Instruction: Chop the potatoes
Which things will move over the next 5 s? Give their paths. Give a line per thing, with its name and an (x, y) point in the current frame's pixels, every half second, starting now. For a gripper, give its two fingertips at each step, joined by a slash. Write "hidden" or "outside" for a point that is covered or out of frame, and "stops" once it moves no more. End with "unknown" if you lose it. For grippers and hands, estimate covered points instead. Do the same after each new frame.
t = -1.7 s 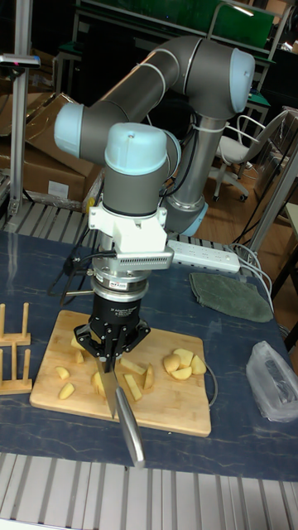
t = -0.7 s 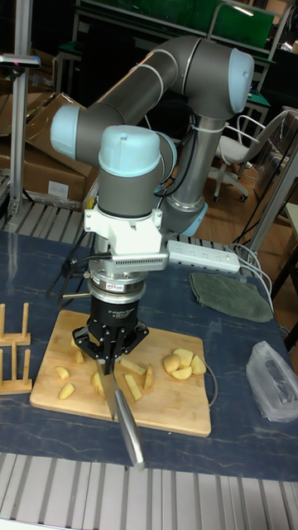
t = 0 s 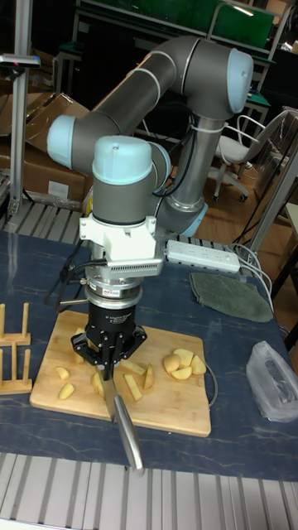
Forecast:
steel kitchen knife: (115, 401) (111, 391) (112, 389) (119, 395) (126, 400) (132, 403) (137, 403) (142, 403) (149, 396) (143, 398) (138, 399)
peeled potato strip: (98, 382) (93, 375) (91, 372) (91, 371) stops
black two-finger gripper: (106, 380)/(110, 380) (100, 369)/(105, 369) (101, 367)/(105, 367) (109, 372)/(113, 372) (116, 377)/(120, 377) (122, 379)/(127, 379) (127, 378)/(132, 378) (132, 377)/(137, 376) (138, 370)/(143, 370) (134, 372)/(138, 372) (129, 374)/(134, 375)

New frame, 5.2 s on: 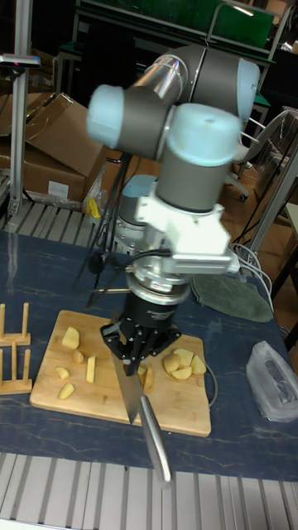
steel kitchen knife: (137, 399) (130, 406) (123, 413) (136, 415) (180, 410) (176, 416) (170, 422) (157, 429) (156, 431) (158, 434) (160, 438)
long potato strip: hidden hidden hidden hidden (131, 428) (129, 432) (128, 436) stops
black two-finger gripper: (128, 375)/(133, 375) (120, 381)/(125, 382) (112, 388)/(117, 388) (126, 390)/(131, 390) (174, 385)/(179, 386) (170, 391)/(175, 391) (163, 396)/(168, 397) (148, 402)/(153, 402) (147, 405)/(152, 405) (148, 409)/(153, 409) (150, 412)/(156, 412)

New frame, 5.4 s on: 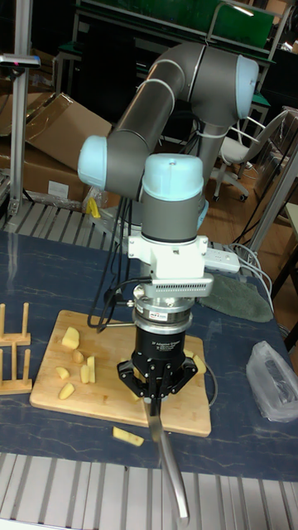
steel kitchen knife: (162, 441) (159, 440) (156, 440) (153, 439) (148, 438) (144, 438) (142, 427) (141, 409) (137, 408) (133, 406) (130, 404)
rectangular potato strip: (133, 387) (131, 387) (130, 387) (128, 387) (124, 387) (120, 387) (118, 386) stops
black two-finger gripper: (152, 415)/(157, 415) (150, 415)/(155, 415) (147, 414)/(152, 414) (144, 413)/(149, 413) (139, 413)/(144, 413) (135, 413)/(140, 413) (133, 403)/(138, 403) (132, 386)/(137, 386) (129, 384)/(134, 384) (125, 383)/(130, 383) (122, 381)/(127, 381)

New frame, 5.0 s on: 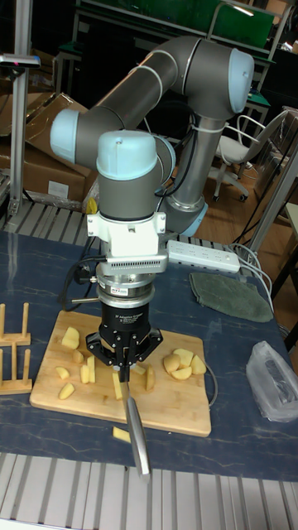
steel kitchen knife: (130, 404) (129, 406) (125, 402) (121, 398) (125, 390) (138, 374) (148, 382) (158, 389) (168, 396) (174, 401) (165, 403)
rectangular potato strip: (118, 386) (118, 386) (113, 385) (108, 384) stops
black two-finger gripper: (122, 381)/(127, 381) (121, 383)/(126, 383) (117, 380)/(122, 380) (113, 376)/(118, 376) (116, 367)/(121, 367) (129, 352)/(134, 352) (139, 358)/(145, 358) (150, 365)/(155, 365) (160, 372)/(165, 372) (167, 376)/(172, 377) (158, 378)/(162, 378)

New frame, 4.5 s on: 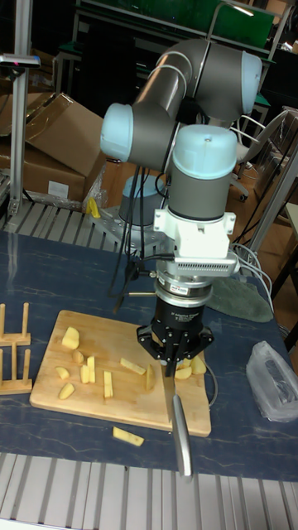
steel kitchen knife: (174, 401) (165, 403) (156, 404) (149, 406) (149, 410) (149, 413) (148, 415) (147, 417) (147, 418) (146, 420) (145, 421)
black two-finger gripper: (167, 376)/(172, 377) (158, 378)/(162, 378) (148, 379)/(153, 380) (140, 381)/(145, 382) (140, 385)/(145, 386) (141, 389)/(145, 390) (140, 391)/(145, 391) (139, 393)/(144, 393) (138, 395)/(144, 395) (138, 397)/(143, 397) (137, 398)/(142, 398)

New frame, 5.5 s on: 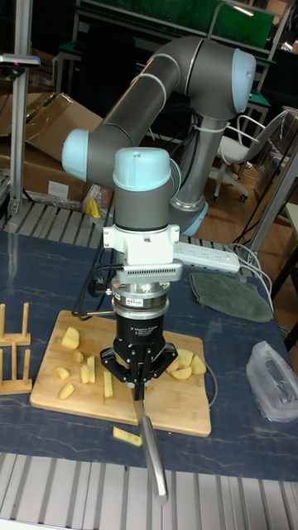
steel kitchen knife: (144, 423) (140, 419) (135, 414) (147, 410) (168, 404) (184, 401) (177, 407) (166, 410) (158, 411) (150, 408) (143, 405)
short potato piece: (85, 374) (81, 375) (76, 376) stops
rectangular potato strip: (108, 384) (104, 385) (100, 385) stops
thin potato strip: (128, 363) hidden hidden hidden hidden (122, 353) stops
potato wedge with skin: (150, 378) (150, 378) (150, 378) (150, 378) (150, 378) (150, 378) (149, 378) (144, 379) (141, 380) stops
black two-finger gripper: (136, 400)/(142, 400) (131, 396)/(136, 396) (125, 391)/(129, 391) (137, 386)/(142, 387) (160, 380)/(165, 381) (177, 377)/(182, 378) (170, 384)/(175, 384) (158, 386)/(163, 387) (150, 387)/(155, 387) (145, 384)/(150, 384) (140, 380)/(145, 380)

